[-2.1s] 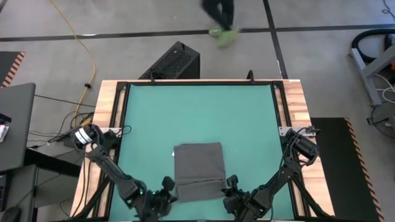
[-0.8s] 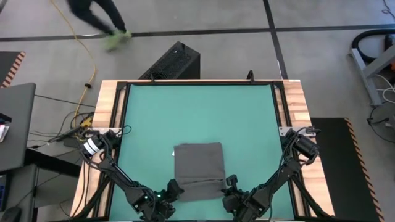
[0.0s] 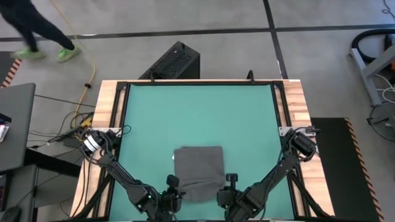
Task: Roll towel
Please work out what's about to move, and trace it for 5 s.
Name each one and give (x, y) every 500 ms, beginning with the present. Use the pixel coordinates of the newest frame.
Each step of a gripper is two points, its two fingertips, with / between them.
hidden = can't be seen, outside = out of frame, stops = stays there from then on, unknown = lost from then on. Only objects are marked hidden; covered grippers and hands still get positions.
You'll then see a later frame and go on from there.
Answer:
grey towel: (199, 174) (199, 169) (201, 170) (202, 167) (201, 166) (201, 162) (198, 160) (195, 158) (194, 158) (192, 160) (192, 160)
robot's left gripper: (186, 195)/(186, 195) (183, 186)/(183, 187) (185, 188)/(185, 188) (186, 184)/(186, 184) (187, 183)/(187, 184) (186, 183)/(186, 184) (185, 182)/(185, 182) (184, 182)/(184, 182) (185, 183)/(185, 184) (177, 187)/(176, 190) (184, 186)/(182, 192)
robot's right gripper: (220, 193)/(220, 192) (221, 184)/(221, 183) (222, 189)/(222, 189) (226, 179)/(227, 178) (226, 182)/(226, 181) (226, 180)/(226, 179) (224, 167)/(224, 165) (220, 157)/(220, 155) (223, 163)/(223, 162) (219, 164)/(220, 163) (218, 164)/(218, 162)

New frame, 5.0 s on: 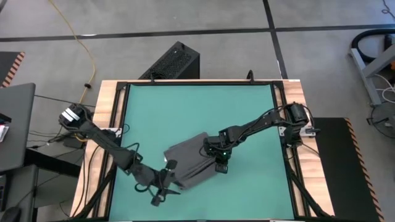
grey towel: (192, 160) (192, 160) (191, 160) (187, 164) (183, 168) (180, 172) stops
robot's left gripper: (184, 186)/(182, 192) (195, 188)/(195, 188) (192, 177)/(192, 177) (185, 175)/(185, 175) (183, 178)/(183, 178) (173, 188)/(173, 188) (170, 192)/(170, 192) (171, 191)/(171, 191) stops
robot's right gripper: (218, 164)/(218, 162) (216, 163)/(216, 162) (215, 163)/(215, 162) (212, 159)/(211, 156) (214, 165)/(210, 159) (210, 173)/(204, 166) (213, 178)/(206, 175) (211, 180)/(204, 177) (210, 184)/(202, 183) (206, 182)/(199, 180) (204, 184)/(197, 182)

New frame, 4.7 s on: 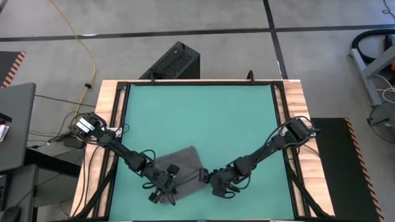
grey towel: (180, 175) (180, 175) (184, 176) (185, 173) (186, 171) (188, 169) (190, 168) (189, 167) (187, 166) (186, 164) (185, 163)
robot's left gripper: (173, 190)/(173, 190) (173, 190)/(173, 190) (176, 193)/(176, 193) (179, 201)/(179, 201) (180, 184)/(180, 184) (176, 180)/(176, 180) (179, 176)/(179, 176) (176, 180)/(176, 180) (176, 181)/(176, 181) (175, 179)/(175, 179) (175, 186)/(175, 186)
robot's right gripper: (207, 181)/(200, 179) (202, 181)/(200, 179) (207, 183)/(206, 182) (207, 177)/(206, 176) (206, 174)/(205, 173) (207, 175)/(207, 175) (207, 173)/(207, 172) (212, 171)/(212, 170) (208, 164)/(209, 164) (207, 160)/(207, 159) (207, 161)/(207, 160)

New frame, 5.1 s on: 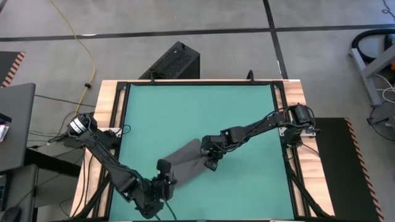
grey towel: (185, 163) (185, 163) (185, 163) (187, 163) (190, 164) (188, 165) (187, 167) (186, 171) (184, 175) stops
robot's left gripper: (177, 182)/(177, 182) (183, 167)/(183, 167) (179, 173)/(179, 173) (178, 164)/(178, 164) (177, 166)/(177, 166) (178, 177)/(178, 177) (178, 165)/(178, 165) (178, 178)/(178, 178) (183, 185)/(183, 185) stops
robot's right gripper: (207, 161)/(207, 160) (207, 161)/(208, 160) (207, 161)/(207, 161) (205, 164)/(206, 164) (207, 168)/(207, 167) (206, 167)/(206, 166) (206, 169)/(206, 168) (201, 164)/(201, 163) (195, 160)/(195, 159) (193, 159)/(193, 159) (188, 159)/(189, 158)

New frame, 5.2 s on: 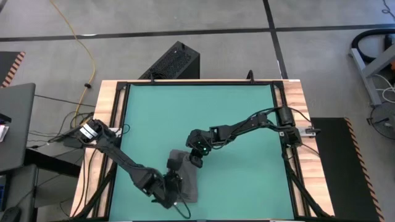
grey towel: (183, 176) (183, 176) (180, 178) (177, 179) (171, 178) (169, 175) (169, 172) (169, 172) (169, 172) (171, 170) (172, 169)
robot's left gripper: (183, 180)/(183, 180) (195, 172)/(195, 172) (187, 172)/(187, 172) (180, 178)/(180, 178) (173, 176)/(173, 176) (172, 173)/(172, 173) (180, 173)/(180, 173) (159, 178)/(159, 178) (154, 169)/(154, 169) (160, 160)/(160, 160) (161, 157)/(161, 157)
robot's right gripper: (189, 160)/(189, 159) (189, 160)/(189, 159) (189, 160)/(189, 158) (201, 162)/(199, 158) (187, 170)/(184, 165) (180, 163)/(176, 158) (180, 157)/(177, 152) (181, 158)/(179, 152) (181, 161)/(179, 155) (183, 162)/(180, 156) (179, 154)/(177, 149)

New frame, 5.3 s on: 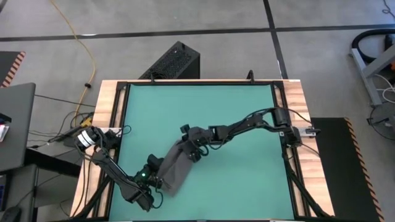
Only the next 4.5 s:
grey towel: (173, 168) (177, 168) (177, 176) (179, 175) (181, 174) (183, 173) (183, 172) stops
robot's left gripper: (163, 157)/(163, 157) (163, 158)/(163, 158) (164, 167)/(164, 167) (171, 180)/(171, 180) (172, 172)/(172, 172) (171, 172)/(171, 172) (171, 172)/(171, 172) (171, 172)/(171, 172) (171, 175)/(171, 175) (171, 176)/(171, 176)
robot's right gripper: (178, 151)/(176, 146) (193, 156)/(193, 151) (198, 171)/(200, 167) (196, 166)/(196, 161) (206, 186)/(199, 177) (207, 187)/(199, 180) (207, 179)/(201, 173) (205, 171)/(205, 170) (206, 181)/(205, 180) (204, 167)/(204, 166)

